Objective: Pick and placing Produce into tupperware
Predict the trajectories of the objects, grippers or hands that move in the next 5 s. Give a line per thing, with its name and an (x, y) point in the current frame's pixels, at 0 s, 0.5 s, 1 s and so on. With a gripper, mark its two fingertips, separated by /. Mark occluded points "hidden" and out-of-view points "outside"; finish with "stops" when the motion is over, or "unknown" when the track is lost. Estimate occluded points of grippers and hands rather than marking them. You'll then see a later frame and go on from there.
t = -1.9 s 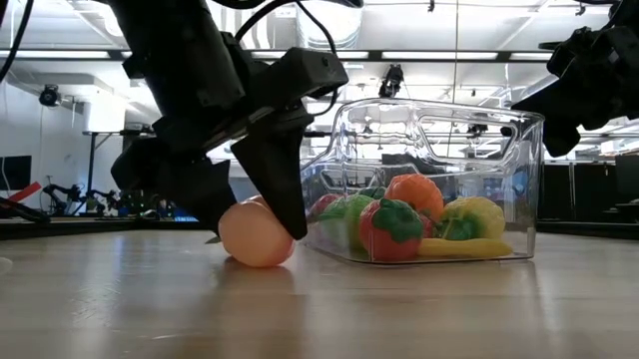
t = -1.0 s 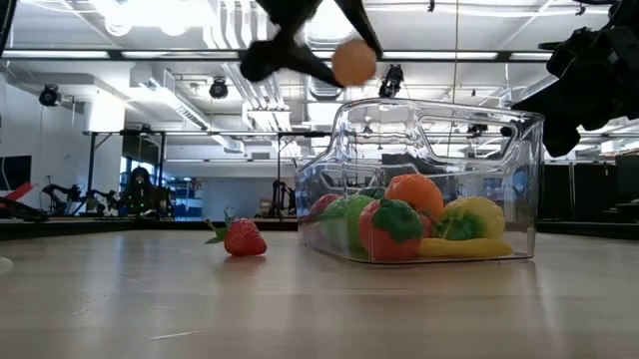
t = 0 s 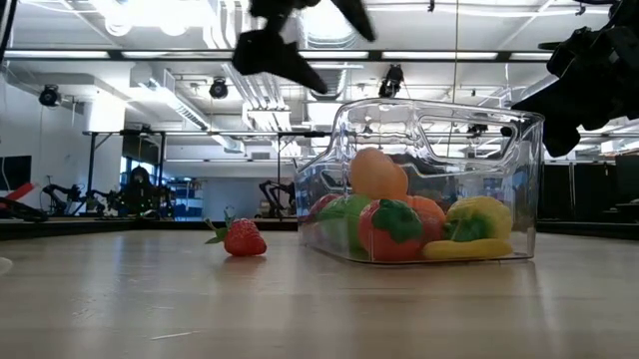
red toy strawberry: (241, 237) (241, 237) (241, 237) (241, 237) (241, 237) (242, 237) (291, 162) (382, 76) (442, 209) stops
robot's left gripper: (330, 92)/(375, 46) (254, 131)/(255, 113) (250, 185)/(251, 182) (249, 216)/(252, 220) (246, 242)/(250, 256) (243, 248)/(246, 256) (285, 178)/(291, 174) (369, 82)/(384, 67) (372, 84)/(409, 36) outside outside

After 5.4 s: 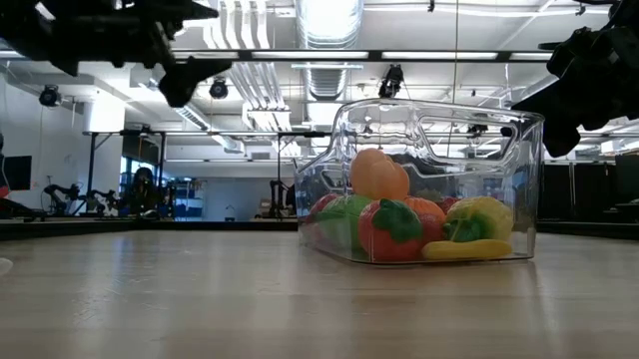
robot's left gripper: (233, 60)/(221, 14) (207, 63)/(193, 17) (189, 96)/(175, 57) (174, 119)/(161, 86) stops

